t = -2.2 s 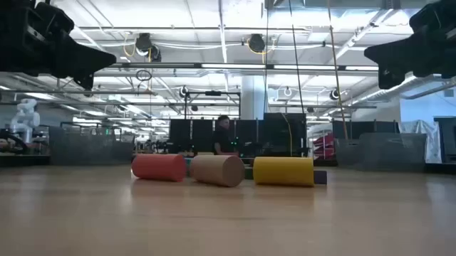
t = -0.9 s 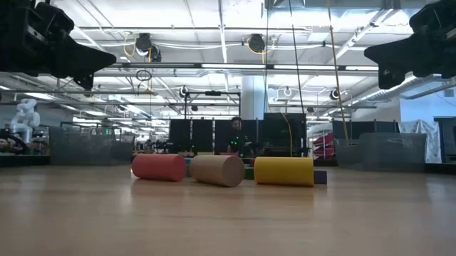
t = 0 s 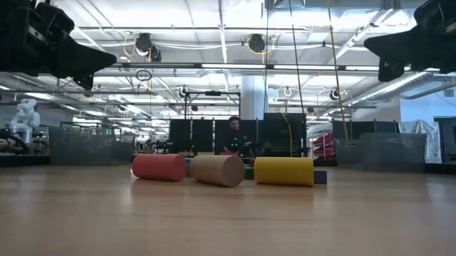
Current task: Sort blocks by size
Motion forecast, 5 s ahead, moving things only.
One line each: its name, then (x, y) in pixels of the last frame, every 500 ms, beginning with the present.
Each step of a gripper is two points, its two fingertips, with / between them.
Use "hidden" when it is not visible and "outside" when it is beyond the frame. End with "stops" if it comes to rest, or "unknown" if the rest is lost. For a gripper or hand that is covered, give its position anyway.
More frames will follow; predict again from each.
robot's left gripper: (115, 62)/(114, 61) (115, 58)/(115, 57) (121, 67)/(121, 66) (129, 82)/(127, 75) (132, 79)/(130, 73) (137, 73)/(137, 68) (155, 84)/(156, 81) (183, 97)/(184, 96) (197, 109)/(200, 108) (202, 100)/(206, 98) (200, 101)/(204, 101)
robot's right gripper: (366, 42)/(366, 42) (353, 67)/(351, 70) (341, 83)/(341, 89) (310, 94)/(313, 96) (273, 121)/(272, 122) (267, 151)/(262, 147) (272, 155)/(264, 152) (273, 164)/(264, 161) (274, 174)/(265, 171) (271, 172)/(267, 171) (275, 154)/(272, 154)

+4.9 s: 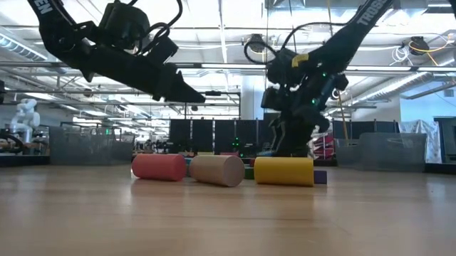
flat blue block: (267, 156) (288, 130) (323, 120) (352, 133) (368, 139) hidden hidden hidden hidden hidden hidden
robot's left gripper: (200, 100)/(204, 100) (200, 102)/(204, 102) (199, 102)/(203, 102) (199, 104)/(203, 104) (199, 104)/(203, 104) (196, 110)/(200, 110) (194, 114)/(197, 115) (201, 105)/(203, 105) (211, 103)/(213, 102) (207, 121)/(209, 121) (204, 124)/(207, 125)
robot's right gripper: (272, 161)/(269, 161) (293, 132)/(291, 132) (328, 124)/(327, 124) (357, 131)/(360, 129) (370, 142)/(374, 140) (364, 161)/(369, 158) (360, 150)/(365, 148) (342, 125)/(347, 124) (282, 109)/(284, 112) (246, 126)/(250, 128) (227, 150)/(234, 150)

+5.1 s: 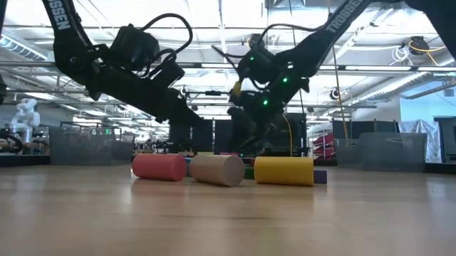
small dark block: (246, 162) (246, 162) (246, 162) (263, 149) (292, 128) (339, 122) (373, 135) hidden hidden hidden hidden
robot's left gripper: (204, 125)/(206, 126) (203, 128)/(205, 128) (204, 126)/(206, 126) (201, 126)/(205, 128) (201, 126)/(205, 127) (202, 122)/(206, 123) (205, 114)/(210, 115) (207, 107)/(212, 107) (206, 109)/(211, 110) (204, 105)/(209, 106) (211, 102)/(215, 101)
robot's right gripper: (226, 154)/(234, 154) (229, 163)/(236, 162) (229, 165)/(234, 165) (240, 150)/(244, 150) (285, 127)/(288, 127) (344, 112)/(347, 112) (377, 145)/(381, 144) (374, 154)/(379, 153) (371, 162)/(377, 161) (357, 150)/(367, 148) (332, 113)/(341, 115)

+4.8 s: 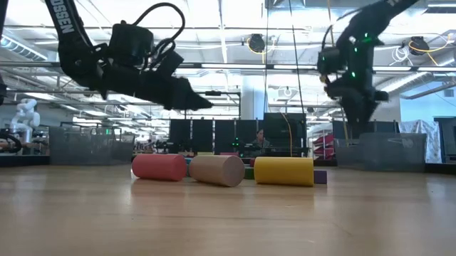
small red block: (256, 163) (256, 163) (256, 163) (256, 163) (256, 163) (252, 163) (244, 162) (245, 158) (264, 141) (295, 128) (325, 135)
robot's left gripper: (208, 104)/(213, 104) (209, 107)/(213, 108) (212, 109)/(215, 108) (210, 108)/(214, 108) (209, 107)/(213, 108) (210, 107)/(214, 107) (209, 109)/(213, 109) (208, 112)/(212, 112) (207, 114)/(211, 114) stops
robot's right gripper: (352, 128)/(361, 128) (294, 106)/(301, 110) (241, 124)/(246, 126) (225, 155)/(231, 156) (227, 157)/(232, 158) (223, 164)/(228, 165) (225, 166)/(229, 167) (233, 163)/(236, 164) (257, 140)/(259, 140) (300, 120)/(302, 120) (345, 124)/(350, 124)

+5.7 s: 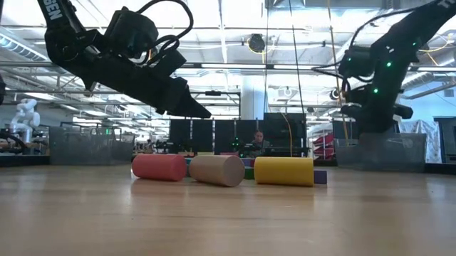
small blue block: hidden hidden hidden hidden hidden hidden hidden hidden hidden (212, 128) (231, 97)
robot's left gripper: (205, 115)/(210, 115) (205, 115)/(210, 116) (204, 117)/(209, 118) (203, 123)/(207, 123) (196, 141)/(197, 144) (202, 154)/(202, 158) (201, 163)/(201, 167) (196, 169)/(195, 172) (199, 165)/(199, 166) (217, 115)/(218, 113) (234, 94)/(235, 88)
robot's right gripper: (362, 146)/(369, 145) (363, 157)/(370, 156) (357, 155)/(366, 153) (333, 120)/(342, 122) (308, 96)/(314, 101) (301, 85)/(304, 92) (298, 88)/(301, 94) (295, 83)/(298, 90) (293, 87)/(296, 93) (279, 98)/(278, 100) (256, 92)/(253, 82)

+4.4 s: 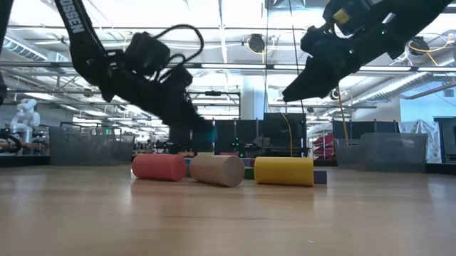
small blue block: (208, 134) (227, 103) (233, 94) (235, 89) (236, 85) (239, 83) (240, 82) (240, 80) (240, 78) (271, 87) (304, 94)
robot's left gripper: (212, 126)/(213, 125) (232, 97)/(233, 92) (238, 89)/(238, 82) (238, 87)/(238, 80) (240, 83)/(240, 75) (241, 83)/(242, 75) (242, 82)/(243, 74) (243, 78)/(244, 69) (244, 76)/(244, 68) (234, 76)/(233, 62) (222, 104)/(225, 96)
robot's right gripper: (281, 95)/(282, 99) (260, 91)/(256, 82) (243, 90)/(239, 78) (241, 88)/(237, 75) (242, 89)/(238, 77) (241, 86)/(237, 76) (240, 82)/(237, 76) (240, 85)/(236, 74) (239, 82)/(237, 75) (266, 90)/(264, 85) (322, 102)/(323, 100)

